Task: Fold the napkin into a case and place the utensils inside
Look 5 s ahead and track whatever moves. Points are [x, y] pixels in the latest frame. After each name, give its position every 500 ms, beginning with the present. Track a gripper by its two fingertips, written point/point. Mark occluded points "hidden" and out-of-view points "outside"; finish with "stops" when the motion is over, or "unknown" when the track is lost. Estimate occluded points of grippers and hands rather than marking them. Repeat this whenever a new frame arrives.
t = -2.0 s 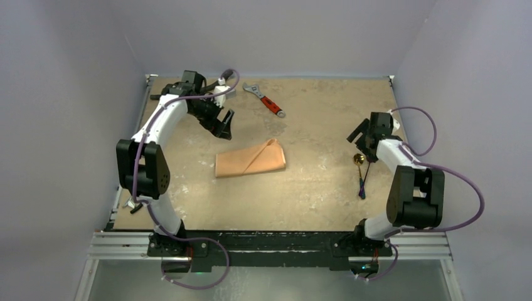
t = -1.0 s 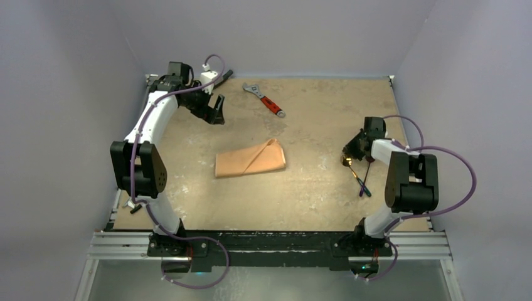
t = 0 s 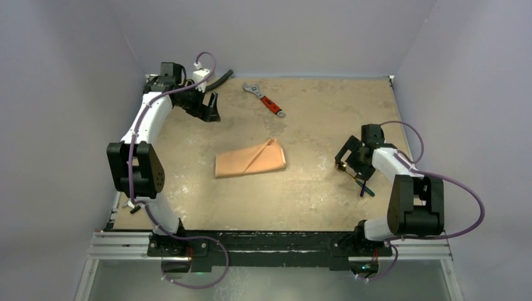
purple spoon: [367, 174] [367, 174] [364, 172] [359, 168] [358, 168] [357, 167] [354, 165] [353, 164] [353, 164] [332, 151] [304, 133]
gold spoon with green handle: [356, 179] [356, 179] [352, 174] [346, 166] [346, 166] [344, 166] [336, 168] stops
robot's left gripper: [205, 111]/[220, 119] [205, 112]/[220, 119] [204, 111]/[219, 119] [201, 112]/[217, 118] [202, 112]/[217, 118] [202, 111]/[217, 117] [202, 111]/[217, 117] [203, 111]/[218, 117] [203, 111]/[218, 117] [204, 111]/[219, 119] [235, 113]/[246, 127]
robot's right gripper: [337, 162]/[356, 175] [332, 163]/[348, 171] [333, 166]/[341, 169] [315, 144]/[322, 147] [328, 133]/[346, 141] [331, 160]/[346, 167] [321, 160]/[330, 165] [334, 151]/[351, 162] [352, 155]/[363, 165] [356, 157]/[356, 157] [313, 128]/[313, 128]

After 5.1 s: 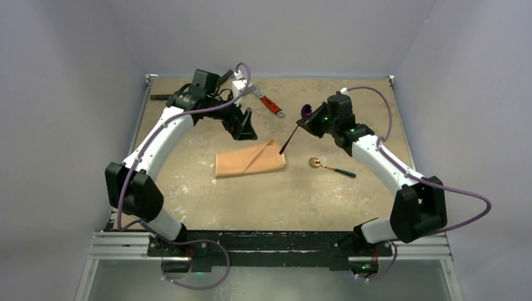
purple spoon: [296, 128] [275, 110] [272, 118] [268, 136] [268, 147] [268, 146] [272, 146] [279, 153] [277, 153] [265, 158] [255, 163]
robot's left gripper: [247, 121]/[257, 136] [264, 132]/[270, 139] [262, 139]/[262, 139] [254, 157]/[255, 157] [253, 166]/[253, 166] [253, 165]/[253, 166] [244, 150]/[247, 156] [217, 158]/[220, 161] [216, 161]/[218, 163] stops
robot's right gripper: [299, 122]/[299, 122] [276, 107]/[276, 107] [271, 114]/[281, 120] [294, 121]/[297, 116] [287, 124]/[288, 121] [289, 127]/[289, 126] [292, 130]/[292, 130] [302, 142]/[302, 142] [301, 143]/[301, 143] [287, 149]/[287, 149] [275, 156]/[275, 156]

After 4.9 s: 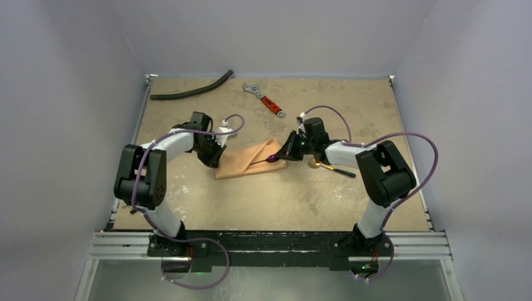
gold spoon with green handle: [332, 168] [332, 168] [332, 168] [332, 168] [332, 168] [329, 162] [327, 158] [327, 158] [315, 154] [279, 134] [258, 144]
robot's left gripper: [216, 165]/[217, 167] [216, 166]/[217, 167] [214, 166]/[215, 168] [198, 137]/[205, 143] [200, 133]/[206, 139] [202, 133]/[208, 138] [202, 136]/[209, 141] [202, 135]/[209, 141] [204, 132]/[210, 138] [218, 121]/[218, 142] [226, 130]/[223, 151]
robot's right gripper: [275, 156]/[275, 156] [269, 153]/[271, 154] [269, 140]/[287, 143] [305, 168]/[323, 179] [333, 163]/[349, 179] [330, 138]/[346, 151] [322, 150]/[342, 160] [324, 159]/[335, 163] [321, 158]/[321, 158] [277, 131]/[277, 131] [260, 142]/[260, 142]

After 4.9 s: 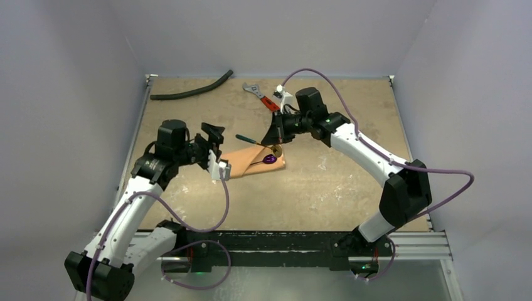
gold spoon with green handle: [258, 144] [251, 143] [245, 142] [246, 141] [247, 140] [252, 140] [277, 148] [287, 154] [277, 155] [259, 157] [248, 161]
robot's left gripper: [225, 129]/[222, 151] [228, 126]/[226, 139] [227, 126]/[227, 130] [220, 128]/[219, 131] [222, 129]/[222, 133] [224, 132]/[227, 146] [213, 152]/[219, 160] [215, 159]/[220, 163] stops
robot's right gripper: [262, 142]/[262, 142] [249, 139]/[249, 139] [244, 139]/[246, 140] [259, 132]/[266, 135] [261, 135]/[263, 136] [279, 140]/[279, 140] [307, 148]/[307, 148] [310, 154]/[310, 154] [299, 156]/[299, 156] [278, 154]/[278, 154] [265, 155]/[265, 155]

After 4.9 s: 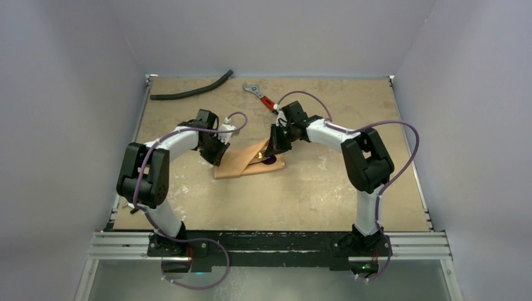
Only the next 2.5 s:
robot's left gripper: [217, 162]/[219, 164] [211, 152]/[224, 164] [197, 134]/[215, 142] [194, 141]/[214, 147] [187, 142]/[209, 148] [186, 137]/[208, 142]
robot's right gripper: [266, 155]/[266, 155] [262, 149]/[279, 150] [319, 117]/[340, 123] [345, 115]/[367, 123] [353, 121]/[376, 130] [347, 129]/[369, 134]

